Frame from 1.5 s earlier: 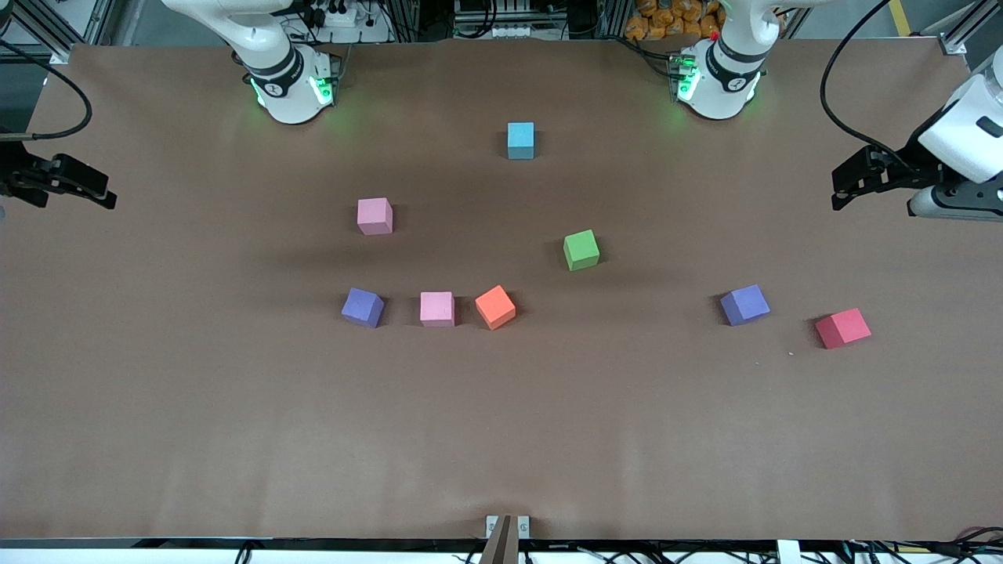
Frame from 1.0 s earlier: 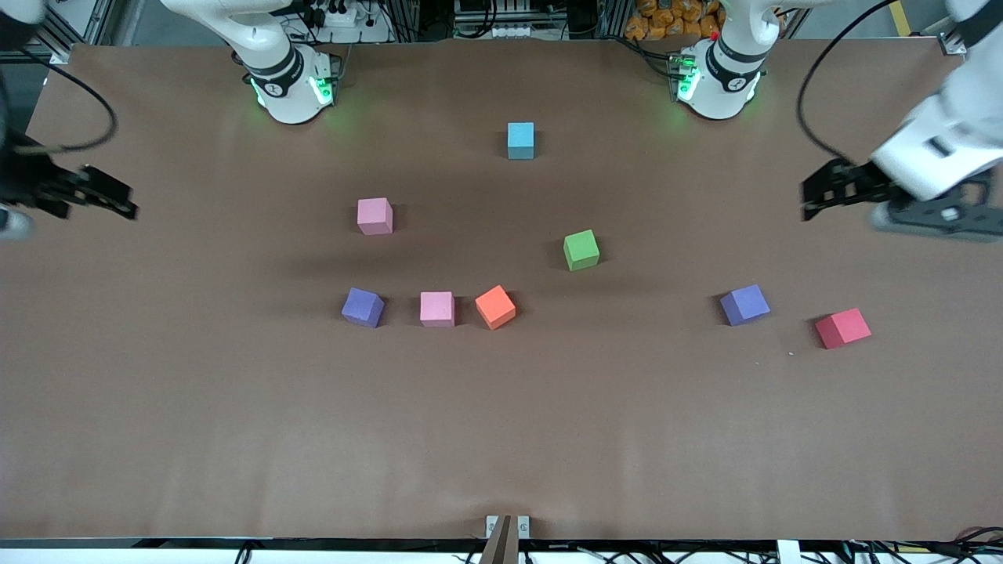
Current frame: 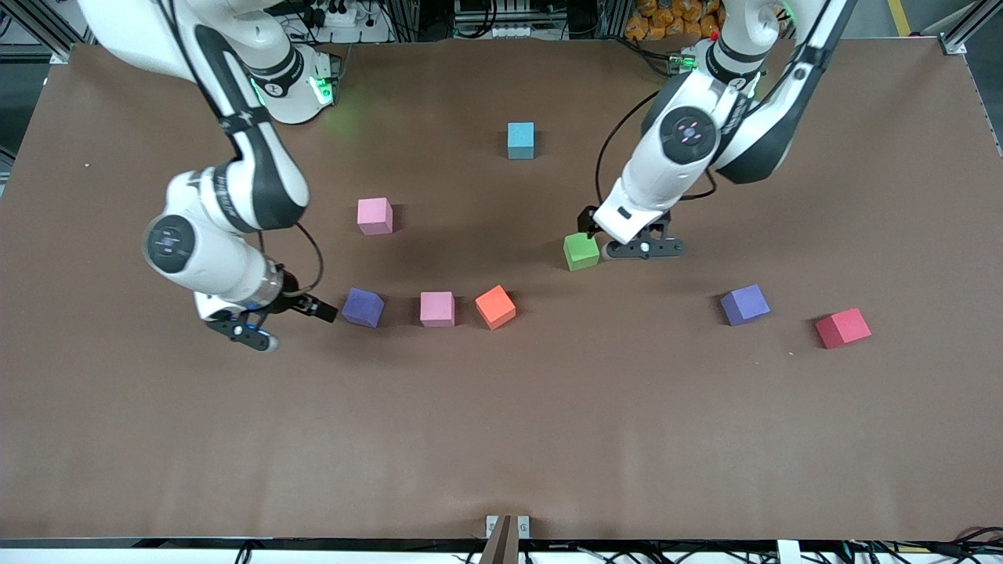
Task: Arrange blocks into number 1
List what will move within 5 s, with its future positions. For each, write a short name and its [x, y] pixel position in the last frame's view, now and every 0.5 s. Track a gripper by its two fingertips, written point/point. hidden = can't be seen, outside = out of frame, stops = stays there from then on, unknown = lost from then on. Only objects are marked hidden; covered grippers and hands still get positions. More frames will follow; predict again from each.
green block: [581, 249] [581, 249] [581, 249] [581, 249] hidden hidden [528, 186] [530, 178] [528, 176] stops
purple block: [362, 307] [363, 307] [364, 307] [363, 307] [363, 305] [359, 299] [352, 273] [361, 245] [377, 232] [384, 226] [392, 222]
robot's left gripper: [590, 236]/[635, 234] [564, 241]/[604, 232] [562, 246]/[601, 237] [563, 250]/[598, 242] [549, 239]/[573, 235] [513, 200]/[538, 201] [509, 181]/[533, 182] [512, 175]/[535, 175] [510, 173]/[534, 172] stops
robot's right gripper: [292, 301]/[330, 316] [332, 303]/[367, 321] [335, 305]/[370, 324] [338, 307]/[374, 321] [347, 309]/[369, 317] [343, 303]/[366, 310] [330, 275]/[355, 280] [345, 247]/[370, 250] [361, 236]/[386, 238] [370, 229]/[395, 231] [375, 226]/[400, 227]

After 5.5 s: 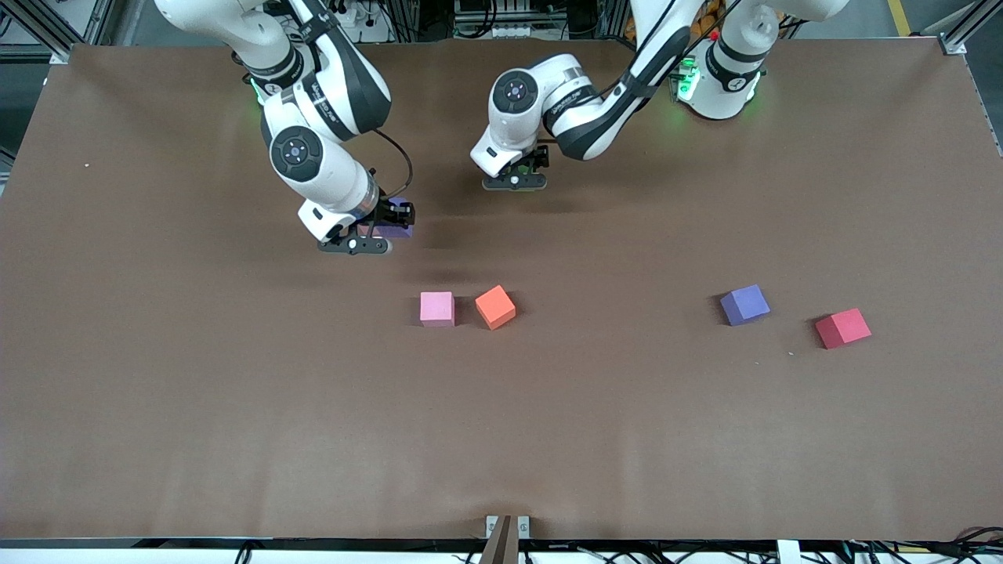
purple block: [395, 219] [417, 218] [471, 223] [510, 214] hidden hidden hidden hidden hidden [522, 186] [522, 186]
robot's left gripper: [492, 169]/[531, 168] [516, 203]/[560, 199] [598, 255]/[648, 253] [658, 287]/[710, 290] [722, 309]/[774, 317] [739, 319]/[787, 323] [730, 328]/[773, 316] [728, 325]/[768, 313] [725, 317]/[765, 305] [731, 310]/[772, 298] [730, 309]/[765, 300]
robot's right gripper: [380, 223]/[405, 224] [396, 219]/[421, 219] [462, 224]/[487, 223] [501, 221]/[525, 220] [512, 204]/[535, 203] [510, 199]/[533, 198] [511, 191]/[534, 189] [506, 189]/[541, 186] [469, 229]/[511, 229] [400, 295]/[443, 296] [412, 308]/[453, 309]

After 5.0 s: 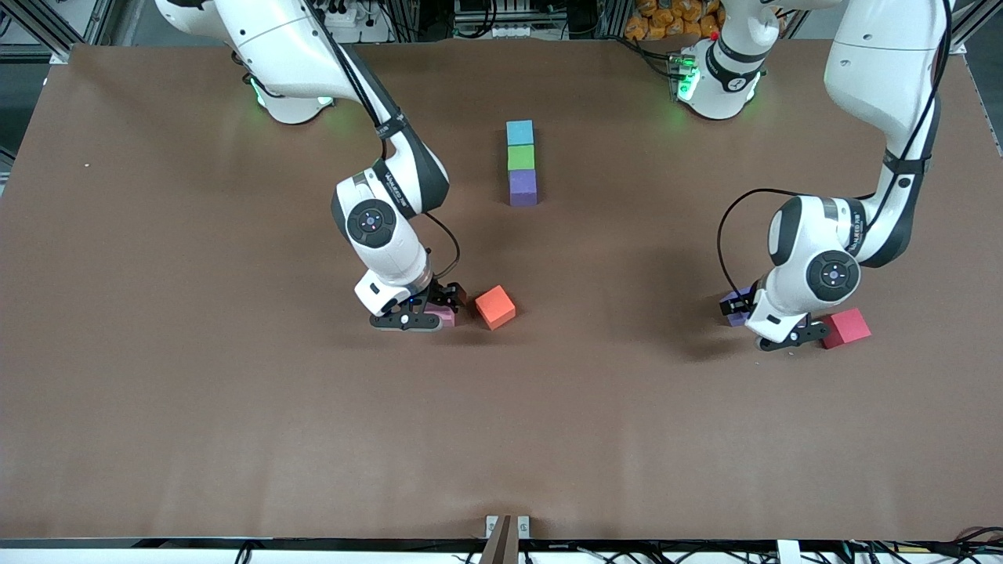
purple block: [744, 304] [710, 306] [635, 269] [560, 233] [532, 217] [522, 213] stops
pink block: [437, 309] [437, 309] [429, 313] [421, 318] [409, 310] [408, 279] [416, 271] [423, 263] stops
robot's left gripper: [730, 310]/[766, 300] [697, 308]/[724, 304] [605, 272]/[631, 273] [547, 234]/[571, 235] [514, 218]/[537, 218] [506, 213]/[529, 213] [512, 212]/[534, 212] [512, 212]/[535, 211] [511, 209]/[533, 208] [511, 207]/[533, 207] [500, 212]/[539, 212]
robot's right gripper: [412, 308]/[453, 309] [415, 309]/[456, 309] [416, 313]/[454, 312] [407, 323]/[434, 324] [395, 314]/[423, 314] [394, 281]/[422, 281] [410, 268]/[437, 267] stops

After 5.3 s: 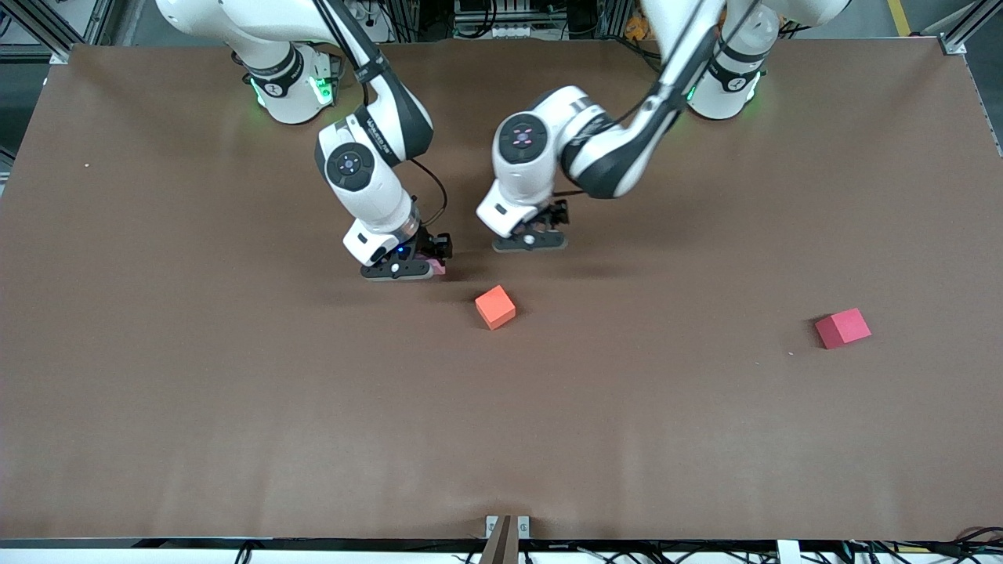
pink block: [428, 260] [453, 248] hidden hidden hidden hidden [520, 233] stops
robot's left gripper: [506, 228]/[549, 226] [598, 270]/[649, 269] [706, 258]/[765, 258] [764, 226]/[830, 222] [795, 205]/[863, 203] [800, 203]/[868, 201] [779, 200]/[847, 202] [787, 196]/[855, 197] [781, 220]/[845, 220] [794, 220]/[860, 219] [814, 225]/[881, 223]
robot's right gripper: [414, 264]/[441, 263] [453, 252]/[481, 247] [498, 253]/[526, 249] [513, 239]/[540, 235] [510, 237]/[536, 234] [503, 237]/[540, 233] [465, 246]/[509, 246] [368, 293]/[417, 280] [233, 285]/[290, 277] [120, 235]/[180, 235] [56, 189]/[121, 187]

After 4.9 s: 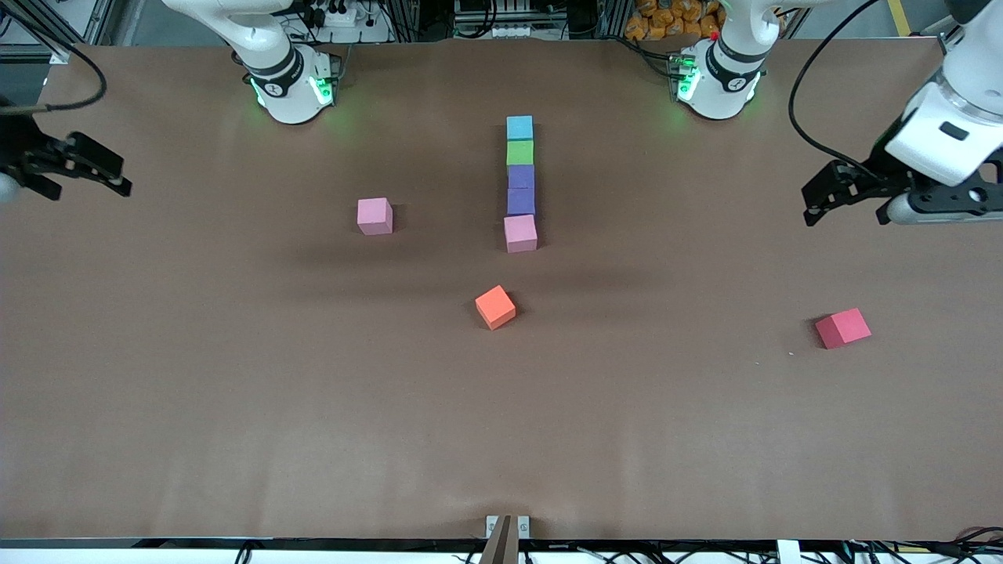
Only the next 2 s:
robot's left gripper: [809, 222]/[875, 220] [816, 228]/[883, 225] [823, 223]/[890, 219] [840, 218]/[908, 217] [841, 218]/[909, 218]
robot's right gripper: [65, 196]/[130, 192] [48, 184]/[113, 183] stops

